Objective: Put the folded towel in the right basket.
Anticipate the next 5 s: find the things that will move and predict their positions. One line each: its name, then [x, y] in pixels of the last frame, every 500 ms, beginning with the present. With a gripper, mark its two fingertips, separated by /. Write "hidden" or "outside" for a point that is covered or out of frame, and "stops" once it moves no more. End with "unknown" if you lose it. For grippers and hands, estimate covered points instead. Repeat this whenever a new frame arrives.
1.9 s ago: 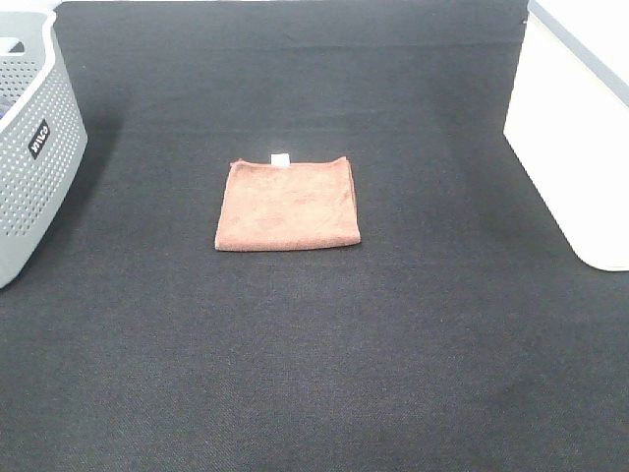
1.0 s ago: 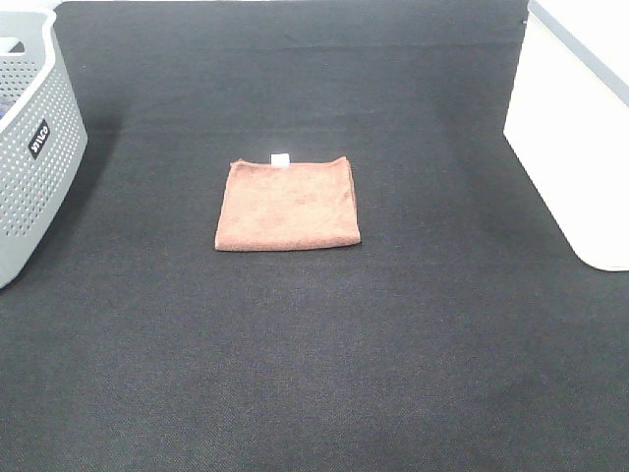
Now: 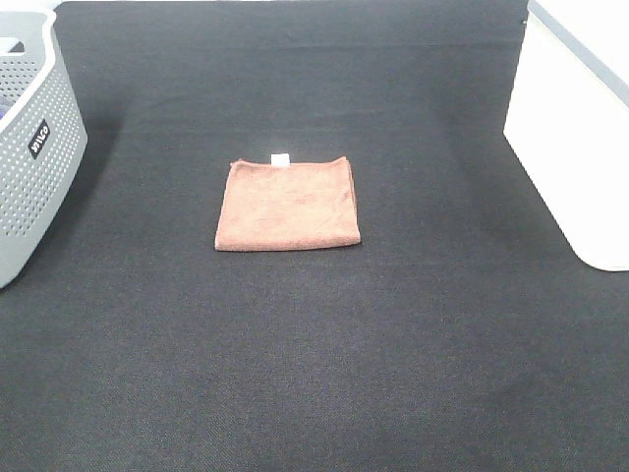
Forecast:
black robot gripper: outside outside outside outside outside outside [599, 59]/[627, 63] [475, 60]/[534, 64] [385, 113]/[439, 125] [352, 166]/[397, 181] [340, 190]/[381, 206]

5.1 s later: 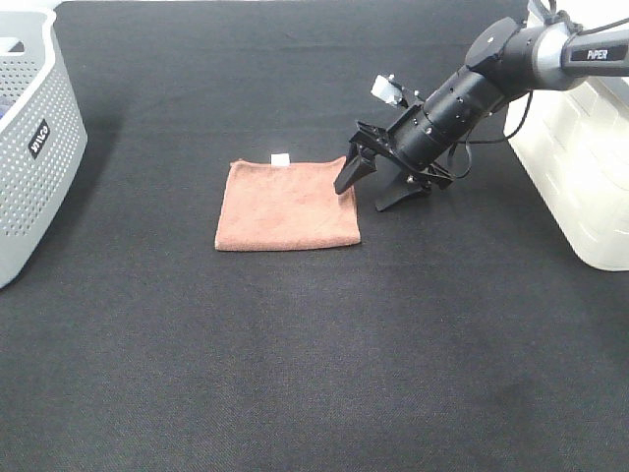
folded orange towel: [288, 206] [288, 205] [296, 196] [348, 146] [426, 64] [508, 22] [590, 27] [603, 36] [609, 35] hidden hidden
black robot gripper: [338, 193]/[378, 209] [321, 203]/[350, 203] [331, 177]/[338, 174] [349, 100]/[355, 97] [430, 10]/[436, 7] outside outside outside outside outside outside

